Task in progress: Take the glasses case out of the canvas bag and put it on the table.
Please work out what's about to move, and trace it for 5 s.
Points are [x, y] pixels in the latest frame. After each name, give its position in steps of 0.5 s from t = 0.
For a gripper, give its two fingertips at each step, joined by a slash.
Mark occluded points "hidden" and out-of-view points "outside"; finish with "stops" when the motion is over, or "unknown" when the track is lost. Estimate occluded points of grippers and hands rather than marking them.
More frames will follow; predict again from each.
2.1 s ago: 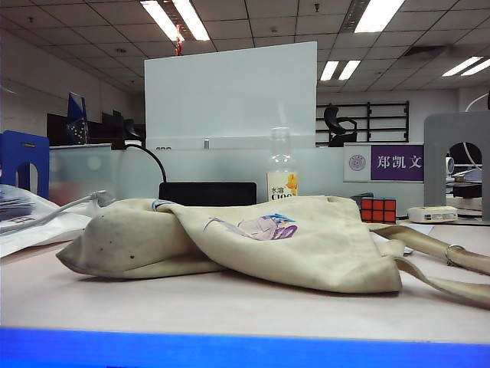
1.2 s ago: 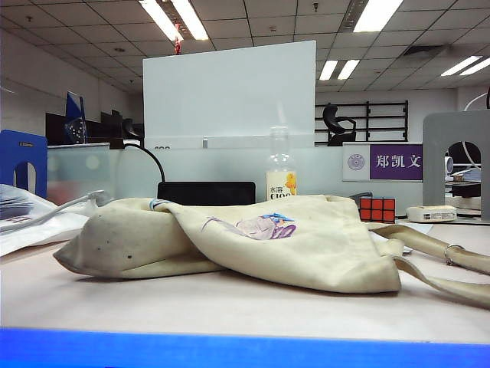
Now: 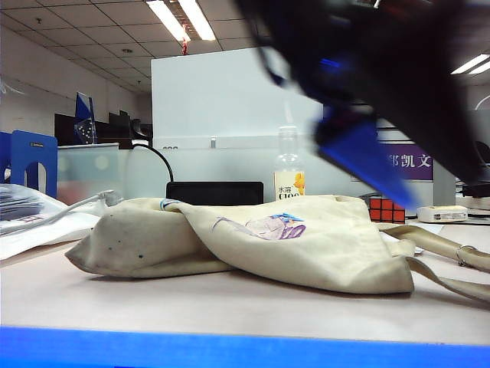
beige canvas bag: [245, 242] [245, 242] [245, 242] [245, 242] [245, 242] [246, 241] [245, 235] [246, 217] [242, 199] [236, 208] [233, 201]
robot's left gripper: [424, 211]/outside outside outside outside outside outside [471, 30]/[475, 25] outside outside outside outside
robot's right gripper: outside outside outside outside outside outside outside outside outside [407, 137]/[407, 137] [404, 141]/[405, 142]

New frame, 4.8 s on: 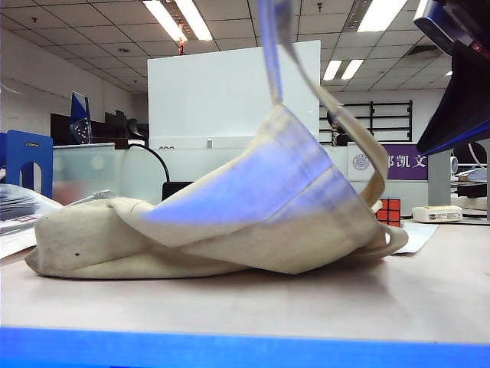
beige canvas bag: [233, 211] [233, 187] [229, 184] [201, 187] [151, 190] [134, 180] [140, 188] [135, 192] [128, 189] [116, 182] [118, 182]
robot's right gripper: [419, 149]/[420, 150] [364, 161]/[365, 162] [333, 194]/[334, 195] [233, 207]/[278, 246] [138, 211]/[202, 254] [183, 268]/[218, 277] [220, 191]/[263, 209] [155, 221]/[223, 241] [161, 264]/[229, 272] [135, 239]/[200, 255] [199, 259]/[229, 261]

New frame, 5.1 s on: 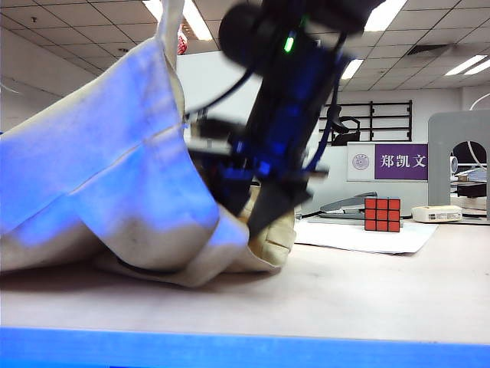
beige canvas bag: [119, 182] [115, 182] [101, 164] [89, 162] [79, 165] [85, 162] [120, 212] [132, 232] stops
blue cartoon glasses case: hidden hidden hidden hidden hidden [164, 215] [286, 163] [391, 190] [458, 234] [457, 242] [460, 244]
robot's left gripper: outside outside outside outside outside outside outside/[3, 67] [51, 90]/[54, 90] [145, 6]/outside outside outside
robot's right gripper: [207, 237]/[235, 240] [188, 201]/[227, 209] [112, 190]/[177, 209] [78, 193]/[145, 224] [68, 235]/[134, 263] [111, 207]/[166, 219] [261, 175]/[304, 168] [372, 194]/[413, 194] [406, 205]/[464, 207] [407, 30]/[428, 40] outside

